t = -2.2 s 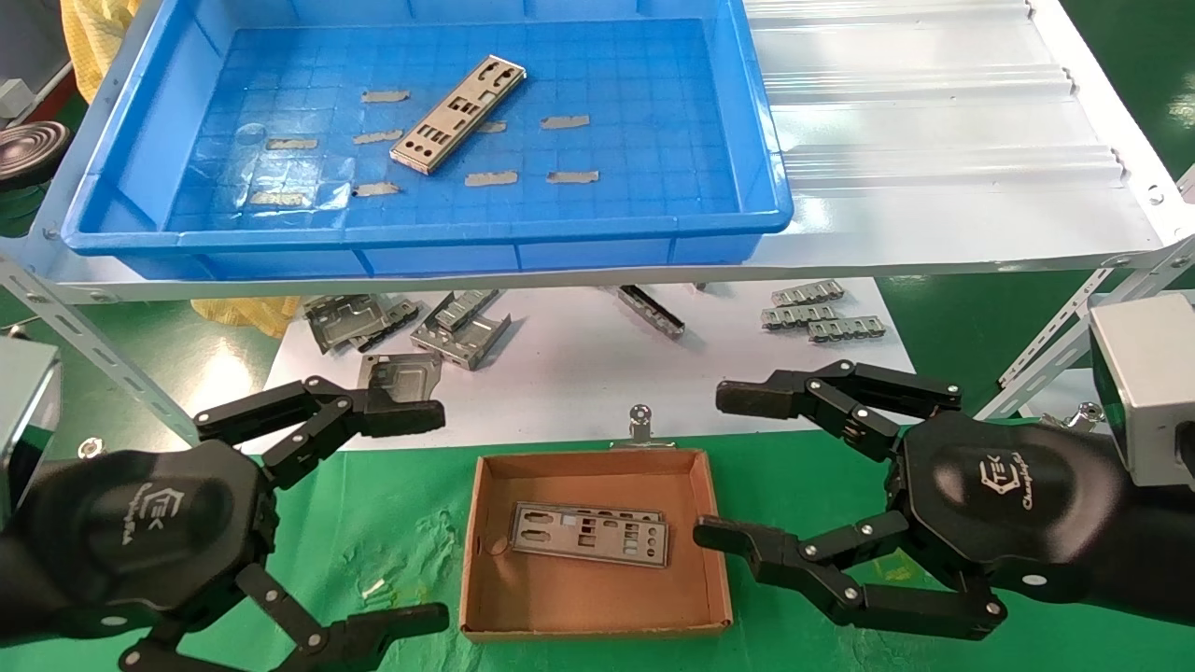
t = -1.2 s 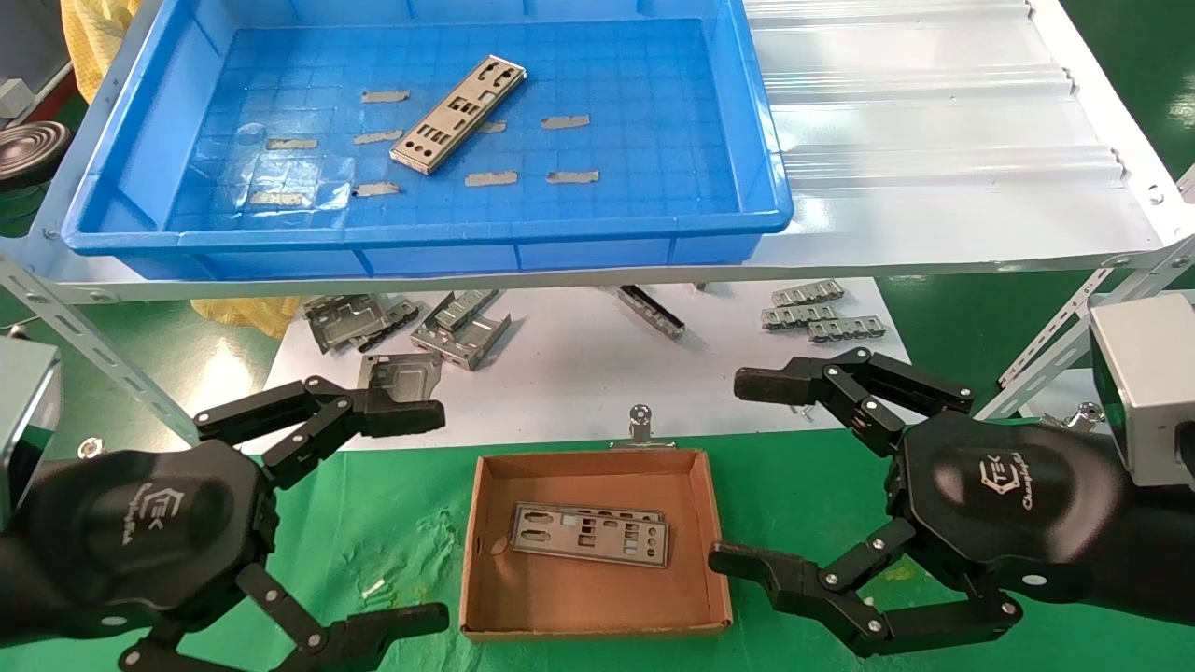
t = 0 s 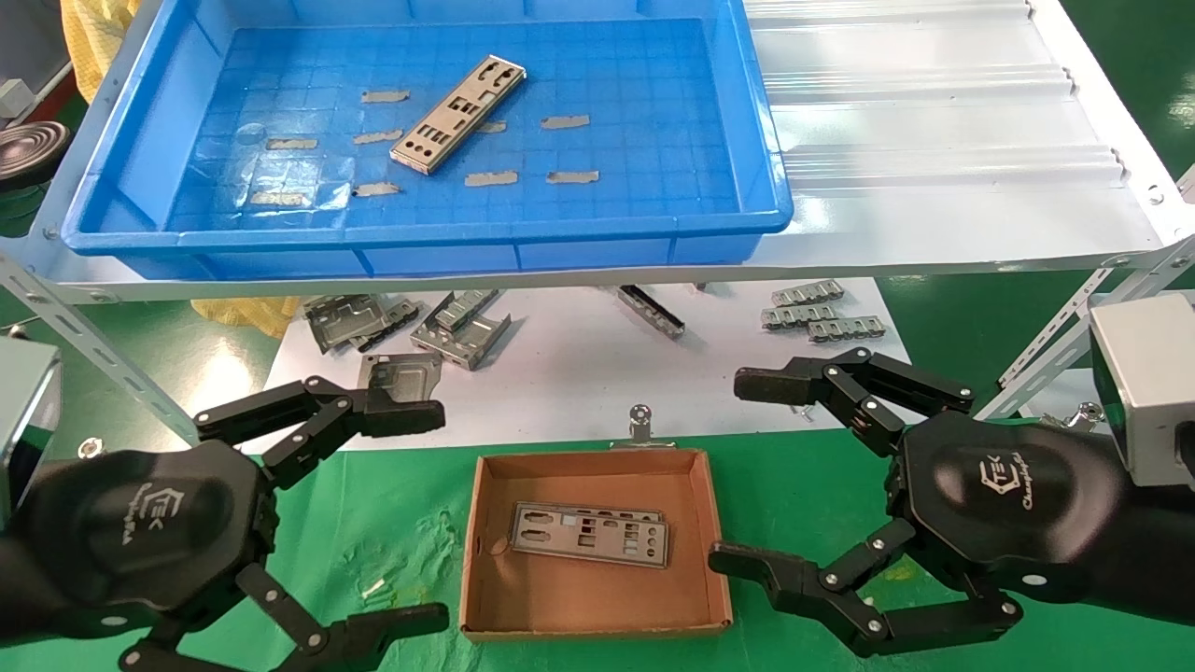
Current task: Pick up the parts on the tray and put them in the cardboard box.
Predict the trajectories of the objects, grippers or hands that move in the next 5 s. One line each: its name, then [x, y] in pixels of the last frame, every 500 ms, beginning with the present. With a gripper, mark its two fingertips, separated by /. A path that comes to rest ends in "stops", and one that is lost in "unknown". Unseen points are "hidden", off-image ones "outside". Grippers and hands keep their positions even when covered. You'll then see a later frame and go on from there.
robot's left gripper: [432, 598]/[432, 437] [432, 598]/[432, 437] [432, 598]/[432, 437] [432, 598]/[432, 437] [435, 561]/[430, 410] [461, 232]/[419, 141] [491, 88]/[436, 32] [482, 91]/[422, 48] [500, 108]/[442, 65] [501, 113]/[446, 71] [497, 108]/[456, 78]
robot's right gripper: [721, 556]/[734, 381] [721, 556]/[734, 381] [715, 544]/[727, 387] [698, 508]/[708, 409] [692, 472]/[696, 438] [692, 459]/[693, 450] [692, 459]/[693, 450] [692, 460]/[693, 449] [693, 481]/[698, 430] [704, 523]/[716, 399] [718, 551]/[731, 383]

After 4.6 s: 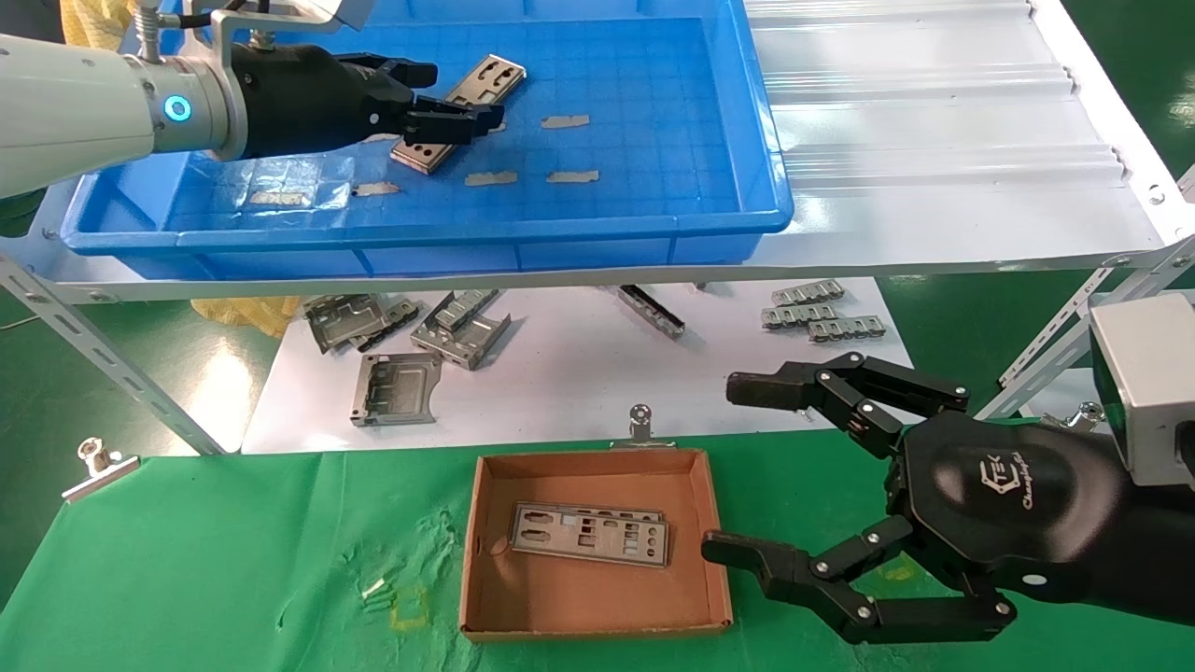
perforated metal I/O plate: [459, 114] [459, 114] [461, 88] [459, 35] [533, 273] [607, 510] [614, 532] [596, 513] [590, 506] stops
robot's left gripper: [500, 113]/[447, 73] [496, 106]/[460, 80] [489, 70]/[468, 55] [513, 33]/[493, 13] [564, 226]/[557, 192] [606, 485]/[604, 451] [624, 535]/[624, 505] [615, 527]/[615, 498] [619, 533]/[618, 489] [632, 570]/[627, 490] [620, 559]/[610, 466]
robot's right gripper: [707, 531]/[719, 395] [720, 553]/[733, 382] stops

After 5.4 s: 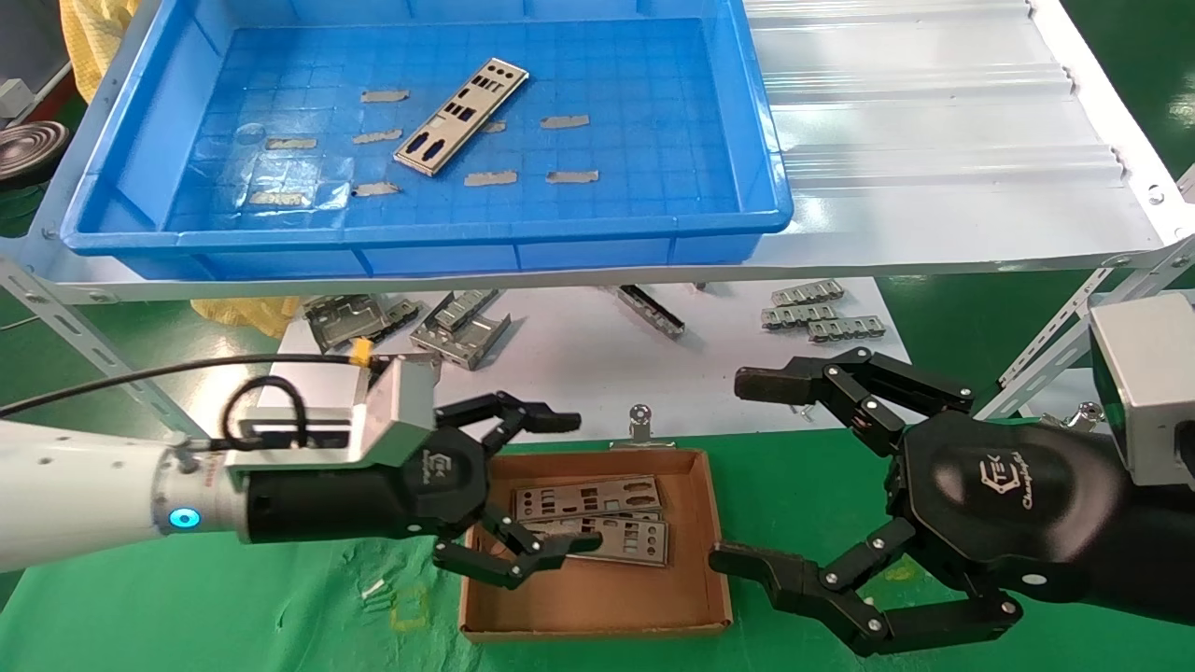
robot's left gripper: [593, 529]/[578, 433] [542, 507]/[526, 404] [483, 525]/[470, 401] [431, 600]/[431, 437] [428, 608]/[429, 441] [431, 601]/[431, 438] stops

